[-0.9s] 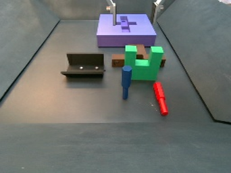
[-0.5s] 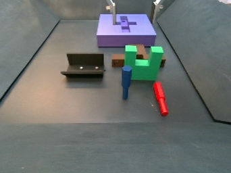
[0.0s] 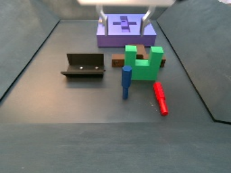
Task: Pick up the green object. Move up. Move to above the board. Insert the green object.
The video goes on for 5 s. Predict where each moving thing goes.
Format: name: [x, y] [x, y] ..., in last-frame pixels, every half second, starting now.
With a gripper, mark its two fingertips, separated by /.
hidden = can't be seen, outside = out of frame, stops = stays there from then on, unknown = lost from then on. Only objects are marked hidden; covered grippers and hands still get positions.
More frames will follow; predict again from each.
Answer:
green U-shaped block: [143, 64] [143, 64] [143, 64] [143, 64] [143, 64] [141, 63] [142, 63] [142, 63] [145, 46] [148, 26] [152, 5]
gripper: [107, 33]/[139, 34] [108, 46]/[138, 47] [112, 53]/[141, 54] [112, 54]/[140, 56] [112, 54]/[140, 56] [118, 57]/[135, 58] [121, 57]/[134, 58] [121, 57]/[133, 57] [123, 56]/[135, 57] [123, 41]/[137, 42] outside

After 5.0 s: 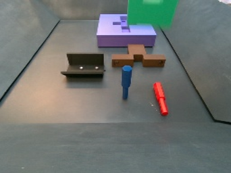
green U-shaped block: [152, 5] hidden hidden hidden hidden [125, 1] [124, 8] [125, 11] [125, 12] [126, 14] [126, 20]
gripper: outside outside outside outside outside outside [110, 2]/[119, 2] [110, 5]/[119, 6] [111, 5]/[120, 5] [112, 8]/[121, 9] [112, 14]/[121, 14]

